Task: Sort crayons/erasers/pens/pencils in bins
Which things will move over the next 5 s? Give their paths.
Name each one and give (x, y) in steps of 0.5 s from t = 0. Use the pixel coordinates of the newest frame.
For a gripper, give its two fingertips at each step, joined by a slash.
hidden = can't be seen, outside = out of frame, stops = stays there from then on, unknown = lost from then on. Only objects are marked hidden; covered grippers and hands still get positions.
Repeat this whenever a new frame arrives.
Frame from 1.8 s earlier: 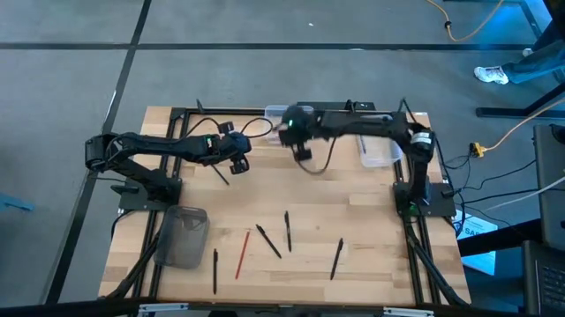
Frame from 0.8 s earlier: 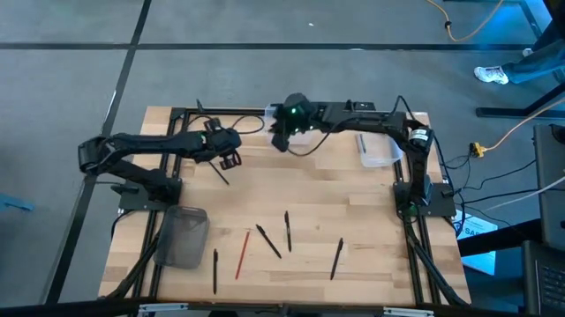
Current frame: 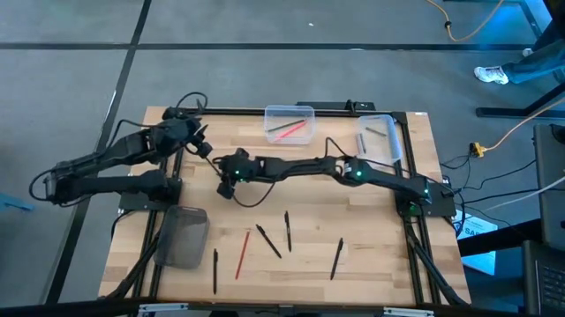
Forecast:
black pencil: (216, 170) (217, 172) (231, 176) (251, 181) (252, 181) (252, 182) (260, 179) (272, 176) (276, 176) (274, 182) (272, 188)
robot's right gripper: (217, 173)/(220, 168) (224, 181)/(226, 176) (245, 183)/(245, 183) (265, 185)/(265, 182) (251, 185)/(252, 178) (252, 185)/(252, 184) (257, 182)/(257, 181) (272, 155)/(272, 154) (275, 153)/(276, 151) (278, 179)/(279, 176) (268, 179)/(269, 176)

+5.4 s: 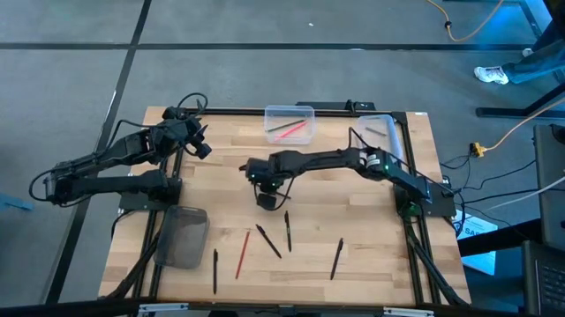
black pencil: (271, 191) (271, 191) (272, 190) (281, 157) (284, 149) (284, 149) (284, 149) (285, 150) (286, 155) (285, 162) (279, 143)
robot's right gripper: (265, 189)/(266, 186) (272, 194)/(273, 191) (274, 190)/(274, 190) (281, 153)/(281, 152) (285, 140)/(285, 138) (287, 160)/(287, 157) (286, 155)/(286, 148) (287, 152)/(288, 146) (293, 155)/(293, 154) (290, 166)/(290, 166) (289, 117)/(289, 116)

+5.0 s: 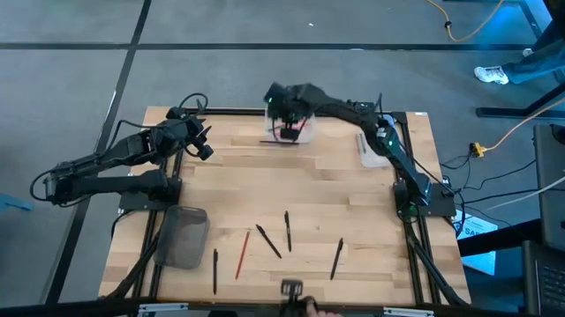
black pencil: (279, 143) (278, 144) hidden hidden (278, 144) (278, 144) hidden (278, 144) (278, 144) (279, 152) (280, 167)
robot's left gripper: (205, 120)/(210, 126) (206, 120)/(210, 126) (210, 121)/(215, 127) (211, 122)/(216, 128) (211, 122)/(216, 128) (230, 132)/(233, 139) (252, 149)/(254, 155) (264, 144)/(266, 150) (266, 141)/(267, 146) (263, 152)/(263, 152) (267, 165)/(267, 165)
robot's right gripper: (288, 118)/(288, 118) (269, 142)/(269, 140) (248, 152)/(249, 142) (255, 150)/(256, 143) (255, 149)/(257, 143) (260, 159)/(261, 152) (262, 175)/(263, 169) (283, 169)/(286, 163) (292, 169)/(294, 163) (290, 166)/(293, 160) (297, 164)/(299, 158)

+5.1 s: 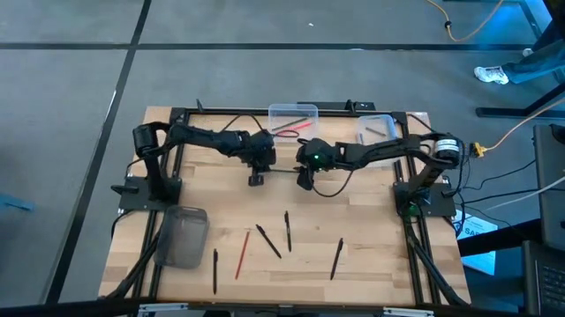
black pencil: (280, 171) (287, 179) (287, 178) (288, 178) (291, 177) stops
robot's left gripper: (269, 170)/(269, 170) (271, 175)/(271, 176) (272, 172)/(272, 173) (271, 172)/(271, 172) (263, 153)/(264, 157) (252, 135)/(254, 138) (243, 146)/(244, 150) (243, 154)/(245, 157) (246, 151)/(248, 155) stops
robot's right gripper: (294, 168)/(297, 161) (283, 179)/(285, 170) (283, 167)/(285, 160) (283, 180)/(285, 170) (288, 181)/(289, 173) (292, 180)/(292, 179) (293, 176)/(293, 175) (291, 158)/(291, 157) (293, 172)/(294, 165) (295, 180)/(295, 173) (299, 179)/(299, 177)

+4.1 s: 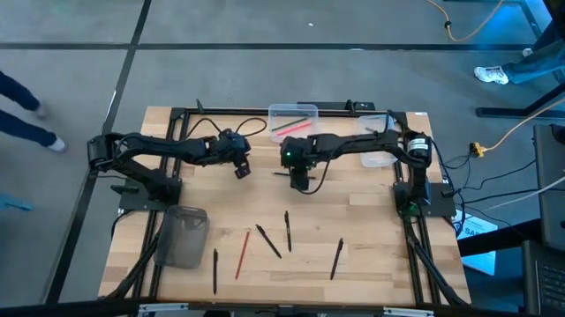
black pencil: (295, 175) (295, 176) (294, 176) (293, 165) (291, 136) (292, 126) stops
robot's left gripper: (247, 150)/(249, 154) (249, 149)/(250, 153) (248, 146)/(250, 150) (248, 143)/(250, 146) (247, 141)/(249, 145) (247, 141)/(250, 145) (258, 161)/(258, 166) (270, 183)/(268, 189) (274, 180)/(272, 185) (269, 172)/(268, 178) (239, 166)/(240, 172)
robot's right gripper: (293, 173)/(294, 166) (296, 181)/(296, 174) (298, 178)/(298, 177) (293, 169)/(293, 167) (294, 117)/(294, 115) (294, 118)/(295, 109) (290, 149)/(291, 142) (305, 188)/(306, 182) (315, 223)/(313, 216) (324, 238)/(320, 232) (267, 229)/(264, 223)

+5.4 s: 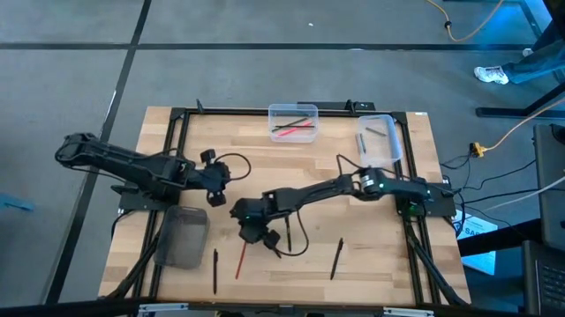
red pencil: (243, 254) (239, 254) (245, 250) (257, 247) (259, 249) (259, 249) (259, 248) (260, 239) (268, 208) (277, 163) (283, 144)
black pen: (268, 241) (268, 241) (272, 240) (276, 239) (276, 239) hidden (278, 239) (284, 239) stops
robot's left gripper: (231, 173)/(232, 179) (231, 178)/(232, 183) (231, 176)/(232, 182) (231, 171)/(232, 177) (238, 175)/(239, 180) (237, 192)/(238, 197) (237, 194)/(238, 199) (238, 195)/(239, 200) (237, 191)/(238, 196) stops
robot's right gripper: (246, 239)/(241, 234) (248, 244)/(243, 240) (253, 238)/(253, 238) (273, 215)/(273, 214) (265, 227)/(264, 225) (265, 246)/(259, 239) (272, 238)/(269, 235) (271, 236)/(271, 235) (281, 205)/(281, 204) (290, 125)/(290, 125) (286, 130)/(287, 126)

